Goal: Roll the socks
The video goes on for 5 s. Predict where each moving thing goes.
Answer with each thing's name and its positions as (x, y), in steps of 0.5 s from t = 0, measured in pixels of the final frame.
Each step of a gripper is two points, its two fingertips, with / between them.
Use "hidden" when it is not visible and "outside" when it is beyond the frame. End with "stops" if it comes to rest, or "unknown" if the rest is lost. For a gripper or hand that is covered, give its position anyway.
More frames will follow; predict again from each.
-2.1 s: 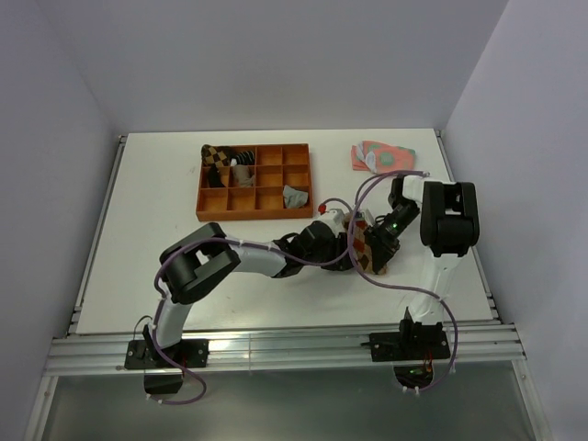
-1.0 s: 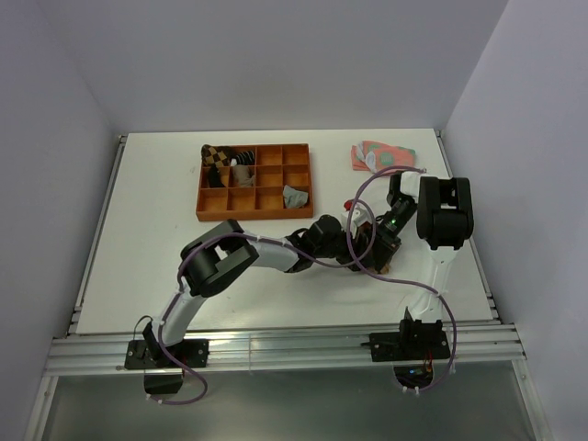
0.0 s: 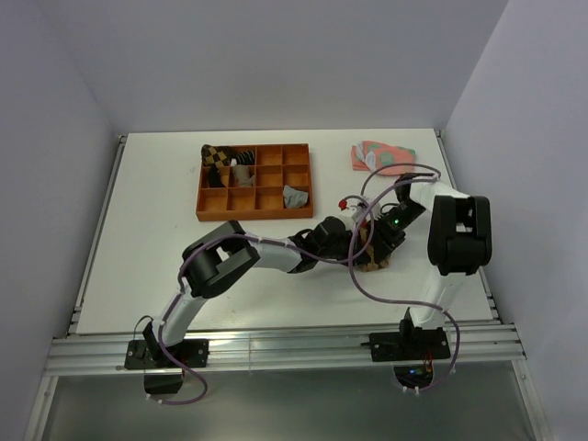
brown and orange argyle socks: (371, 252) (372, 257) (371, 261) (367, 262) (364, 263) (363, 262) (361, 259) stops
robot's left gripper: (369, 260)/(369, 260) (369, 266)/(369, 266) (362, 268)/(362, 268) (361, 268)/(361, 268) (361, 269)/(361, 269) (352, 266)/(356, 265) (337, 262)/(343, 261) (327, 262)/(333, 263) (351, 253)/(361, 260) (353, 257)/(362, 264) (355, 263)/(356, 264)
robot's right gripper: (376, 262)/(380, 258) (386, 243)/(392, 237) (385, 249)/(392, 239) (377, 275)/(381, 259) (371, 277)/(372, 265) (369, 273)/(370, 268) (369, 273)/(370, 268) (369, 270)/(369, 267) (367, 268)/(368, 266) stops

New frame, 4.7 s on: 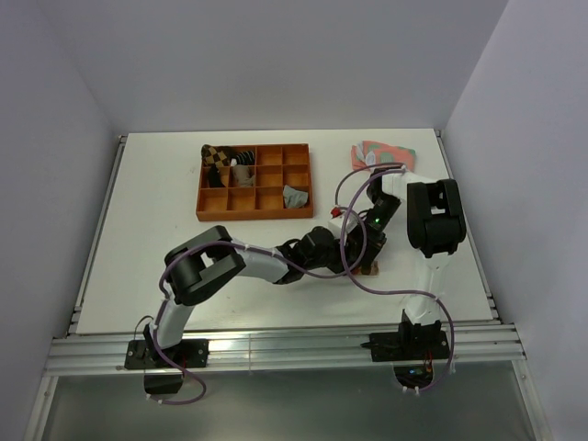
brown and orange argyle socks: (359, 254) (358, 256) (356, 264) (354, 264) (351, 262) stops
robot's left gripper: (353, 258)/(360, 263) (355, 264)/(356, 265) (356, 274)/(356, 274) (350, 273)/(351, 273) (349, 273)/(350, 273) (341, 268)/(345, 268) (318, 258)/(326, 258) (337, 254)/(348, 259) (335, 254)/(349, 264) (338, 258)/(350, 267) (338, 262)/(349, 272)
robot's right gripper: (364, 267)/(365, 266) (362, 264)/(364, 260) (375, 255)/(380, 247) (369, 273)/(372, 257) (361, 285)/(361, 268) (357, 275)/(357, 272) (357, 274)/(357, 272) stops

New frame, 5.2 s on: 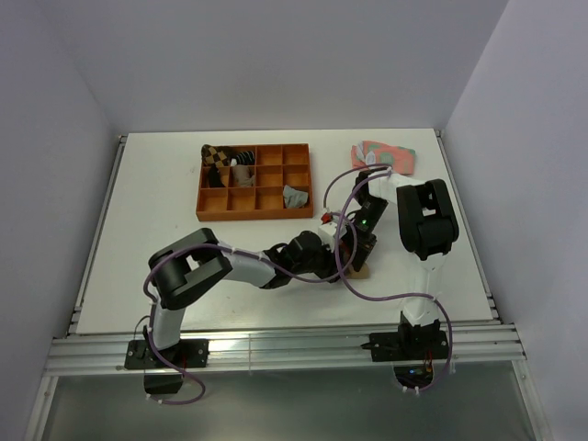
brown and orange argyle socks: (350, 260) (349, 261) (346, 263) (344, 268) (342, 271) (340, 270) (336, 266) (336, 263) stops
robot's left gripper: (339, 264)/(348, 271) (347, 268)/(347, 268) (342, 272)/(342, 271) (339, 278)/(340, 278) (339, 278)/(340, 278) (338, 277)/(339, 277) (318, 269)/(325, 267) (298, 265)/(306, 265) (327, 257)/(336, 262) (328, 261)/(336, 265) (339, 263)/(339, 263)
robot's right gripper: (356, 270)/(357, 268) (357, 269)/(360, 265) (357, 245)/(364, 232) (357, 271)/(359, 253) (351, 290)/(350, 270) (348, 280)/(347, 274) (343, 276)/(343, 271) (342, 272)/(341, 269) (340, 271)/(340, 268) (341, 270)/(341, 268) (343, 271)/(345, 265)

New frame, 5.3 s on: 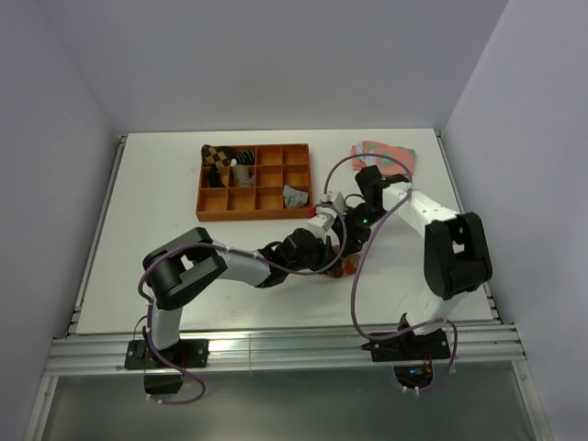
robot's left gripper: (340, 262)/(340, 262) (341, 261)/(341, 261) (343, 263)/(343, 263) (342, 265)/(342, 265) (341, 265)/(341, 265) (324, 262)/(331, 260) (309, 263)/(319, 261) (313, 274)/(325, 272) (316, 280)/(327, 269) (321, 277)/(329, 261) (324, 274)/(330, 262)
robot's right gripper: (342, 255)/(346, 246) (358, 252)/(363, 239) (356, 276)/(359, 255) (352, 277)/(354, 256) (351, 276)/(352, 266) (346, 274)/(347, 265) (344, 273)/(345, 265) (344, 273)/(345, 265) (343, 274)/(345, 266) (339, 277)/(341, 270) (338, 278)/(340, 273)

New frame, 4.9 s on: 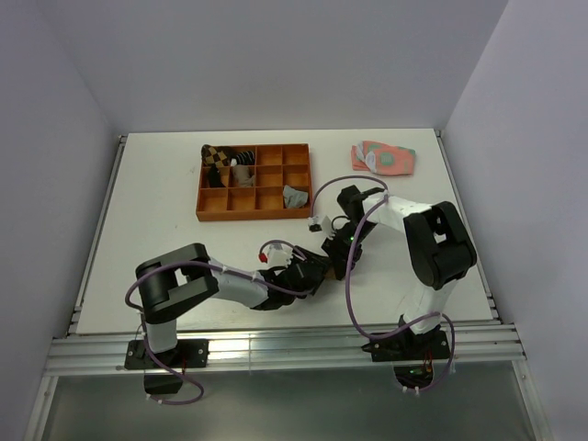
brown and orange argyle socks: (334, 267) (335, 268) (336, 268) (334, 263) (326, 242) (308, 206) (277, 161) (277, 170) (274, 173) stops
robot's left gripper: (323, 275)/(331, 259) (325, 271)/(330, 261) (326, 269)/(332, 259) (326, 262)/(334, 255) (315, 252)/(324, 248) (295, 199)/(304, 195) (264, 159)/(271, 154) (267, 170)/(273, 165) (263, 170)/(269, 163) (261, 172)/(268, 167) (262, 175)/(269, 170)
robot's right gripper: (338, 278)/(340, 272) (338, 278)/(341, 273) (342, 273)/(347, 262) (369, 244)/(379, 232) (374, 235)/(388, 222) (376, 229)/(391, 217) (377, 228)/(392, 216) (377, 229)/(392, 217) (376, 232)/(391, 220) stops

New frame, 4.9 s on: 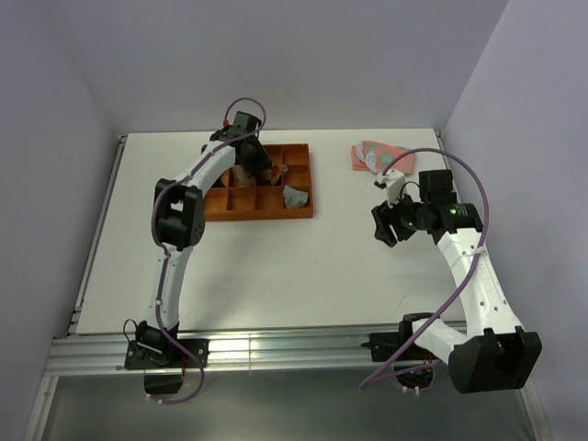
brown and orange argyle socks: (272, 175) (271, 175) (270, 176) (269, 177) (269, 177) (269, 177) (269, 176) (268, 177) (262, 182) stops
orange compartment tray: (254, 182) (254, 182) (254, 182) (254, 182) (254, 182) (254, 182) (254, 182) (254, 184) (247, 187) stops
robot's left gripper: (262, 174)/(269, 169) (263, 179)/(270, 175) (261, 179)/(269, 176) (260, 180)/(268, 178) (259, 181)/(268, 180) (260, 181)/(269, 181) (262, 181)/(272, 178) (259, 184)/(273, 178) (251, 188)/(267, 182) (252, 189)/(262, 185) (254, 189)/(260, 187)
robot's right gripper: (376, 235)/(390, 223) (376, 239)/(389, 227) (376, 241)/(389, 229) (376, 245)/(389, 233) stops

